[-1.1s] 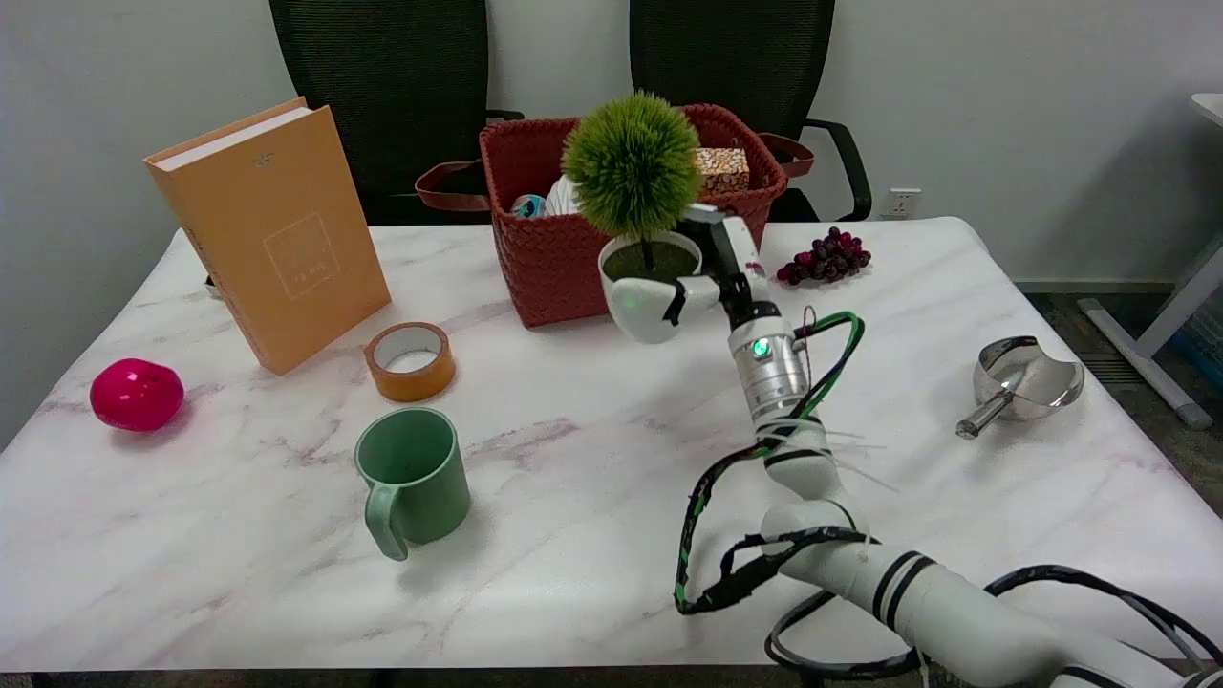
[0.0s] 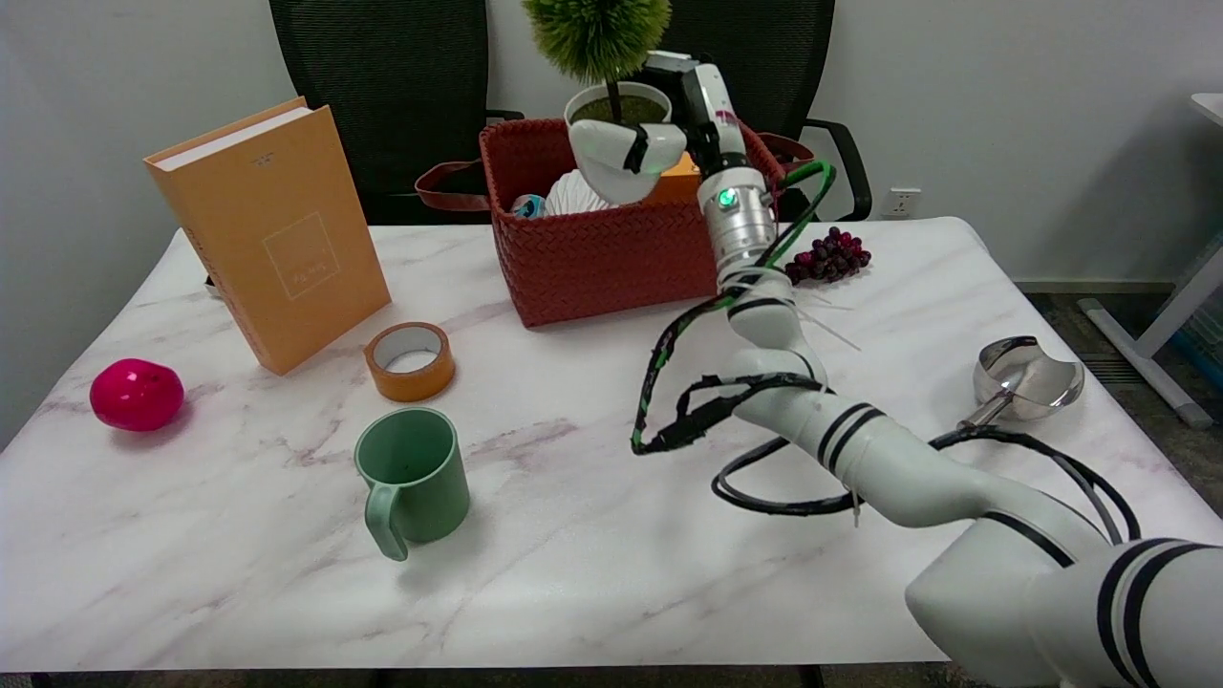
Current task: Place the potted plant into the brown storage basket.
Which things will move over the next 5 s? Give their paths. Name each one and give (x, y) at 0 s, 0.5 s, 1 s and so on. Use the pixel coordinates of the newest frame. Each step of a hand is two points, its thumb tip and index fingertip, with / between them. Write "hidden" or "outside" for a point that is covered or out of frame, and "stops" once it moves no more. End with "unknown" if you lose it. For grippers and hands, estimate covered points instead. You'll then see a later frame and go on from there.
potted plant: (606, 61) (572, 43) (550, 52) (542, 72) (550, 93) (564, 109) (570, 129) (570, 152) (571, 176) (572, 186) (573, 187)
robot hand: (575, 132)/(629, 80) (539, 100)/(584, 57) (520, 100)/(567, 66) (516, 120)/(569, 88) (526, 145)/(580, 111) (541, 161)/(594, 127) (547, 167)/(607, 115) (549, 173)/(621, 88) (550, 178)/(635, 61) (566, 151)/(654, 37) (592, 104)/(678, 17)

